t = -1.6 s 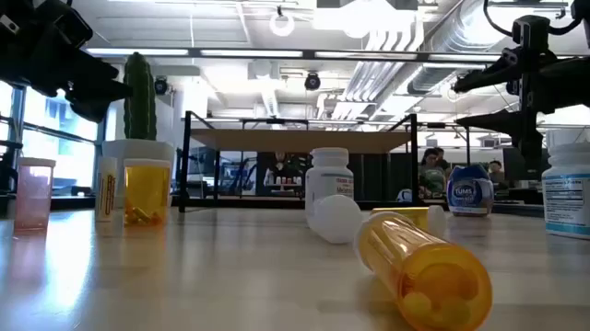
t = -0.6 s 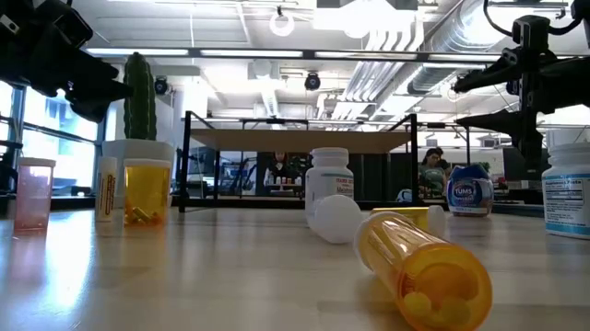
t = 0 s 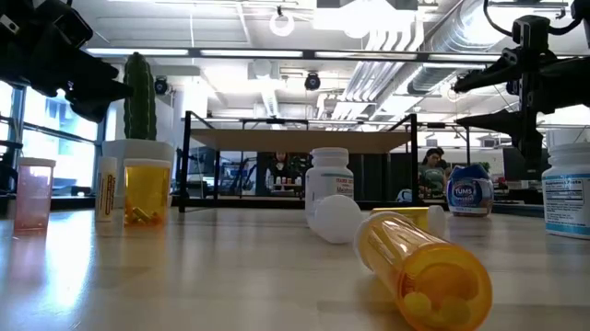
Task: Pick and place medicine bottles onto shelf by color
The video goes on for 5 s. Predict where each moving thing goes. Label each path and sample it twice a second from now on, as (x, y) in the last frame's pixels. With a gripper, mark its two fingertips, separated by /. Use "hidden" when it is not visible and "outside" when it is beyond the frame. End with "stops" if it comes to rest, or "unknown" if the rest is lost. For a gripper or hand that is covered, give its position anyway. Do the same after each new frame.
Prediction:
robot's right gripper: (451, 93)/(454, 122) (451, 93)/(454, 122) (451, 93)/(454, 122) (451, 93)/(454, 122) (453, 93)/(454, 122) (453, 72)/(461, 99) (471, 27)/(490, 45) (472, 7)/(495, 19) (485, 59)/(511, 63) (481, 90)/(508, 93) (463, 121)/(491, 123)

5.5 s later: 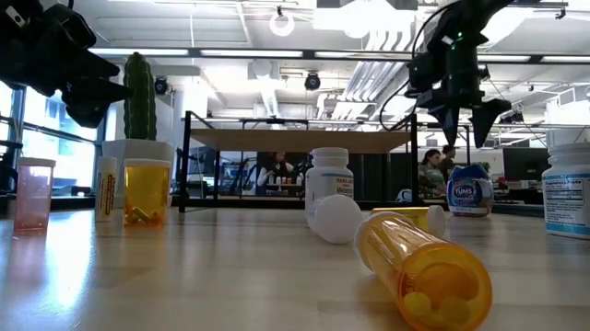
blue Tums bottle: (470, 190) (470, 190) (466, 190) (460, 190) (456, 190) (458, 190) (458, 173) (450, 130) (426, 85) (406, 83) (388, 92)
robot's right gripper: (453, 146)/(478, 149) (464, 161)/(489, 163) (461, 169)/(483, 171) (458, 171)/(480, 172) (445, 178)/(467, 178) (452, 185)/(469, 184) (460, 169)/(473, 168) (449, 120)/(463, 121) (420, 75)/(434, 78) (404, 50)/(417, 54) (384, 64)/(397, 68)

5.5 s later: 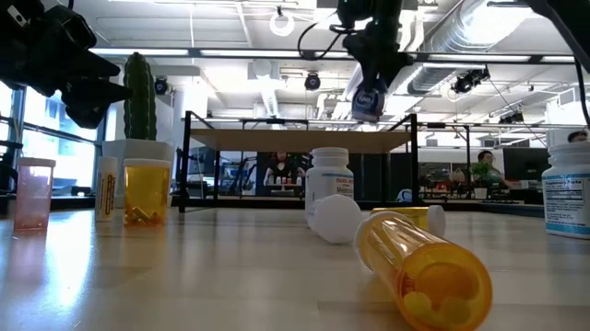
blue Tums bottle: (369, 100) (370, 110) (374, 116) stops
robot's left gripper: (132, 95)/(119, 76) (132, 95)/(119, 76) (133, 91)/(120, 72) (135, 86)/(124, 64) (138, 91)/(126, 64) (142, 65)/(130, 36) (141, 50)/(128, 29) (130, 97)/(112, 84) (125, 133)/(106, 125) (122, 155)/(106, 151) (123, 166)/(108, 164)
robot's right gripper: (369, 94)/(379, 97) (373, 107)/(381, 109) (373, 109)/(383, 111) (373, 109)/(384, 111) (366, 103)/(378, 106) (358, 71)/(371, 76) (360, 59)/(372, 65) (370, 35)/(382, 44) stops

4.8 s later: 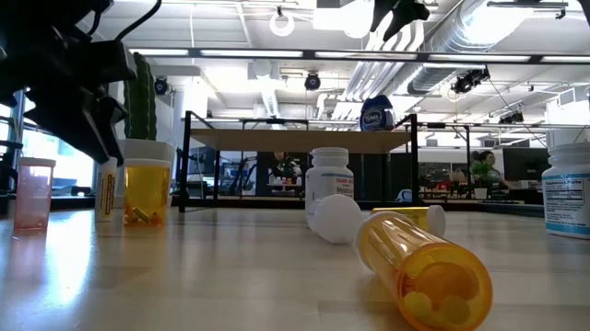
white and yellow lip balm tube: (106, 189) (106, 189) (109, 188) (117, 176) (151, 128) (187, 86) (215, 66) (235, 104) (244, 121) stops
robot's left gripper: (121, 164)/(106, 162) (120, 173)/(106, 173) (115, 174)/(110, 174) (118, 169)/(112, 168) (158, 118)/(156, 115) (199, 62)/(199, 60) (215, 55)/(218, 55) (235, 98)/(238, 97) (244, 117)/(247, 117) stops

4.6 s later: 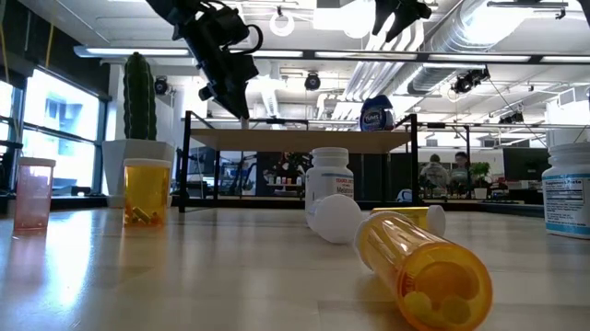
robot's left gripper: (243, 118)/(246, 118) (244, 117)/(250, 116) (240, 109)/(248, 108) (231, 78)/(239, 74) (221, 85)/(227, 78) (212, 81)/(215, 71) (191, 58)/(189, 43) (174, 29)/(165, 7) (170, 23)/(159, 0) (165, 29)/(152, 7) (165, 32)/(154, 12)
robot's right gripper: (374, 36)/(386, 43) (375, 37)/(387, 43) (375, 37)/(387, 43) (374, 36)/(386, 43) (366, 27)/(375, 37) (350, 37)/(357, 52) (336, 10)/(347, 32) outside/(340, 26) (336, 55)/(324, 73) (342, 125)/(327, 131) (339, 158)/(325, 158)

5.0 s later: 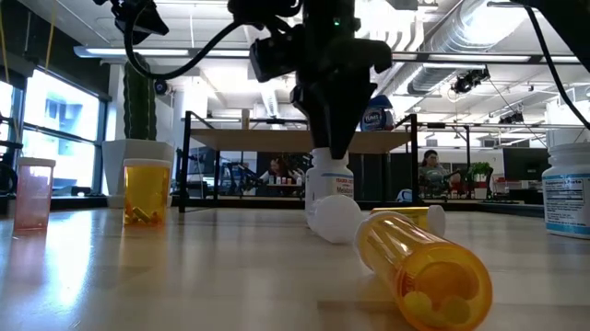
white melatonin bottle: (329, 188) (322, 167) (315, 146) (308, 121) (308, 95) (314, 83) (322, 77) (322, 84) (331, 107) (343, 119) (347, 120)
robot's left gripper: (165, 32)/(154, 12) (165, 32)/(154, 12) (167, 34)/(155, 14) (168, 34)/(157, 15) (176, 42)/(169, 28) (191, 41)/(190, 33) (223, 38)/(229, 34) (219, 45)/(228, 42) (219, 47)/(227, 44) stops
robot's right gripper: (339, 158)/(325, 158) (337, 158)/(328, 159) (333, 140)/(327, 143) (303, 76)/(307, 85) (311, 74)/(316, 80) (325, 59)/(330, 61) (328, 60)/(335, 62) (326, 68)/(333, 73) (330, 93)/(337, 97) (345, 107)/(351, 108) (344, 107)/(351, 109)

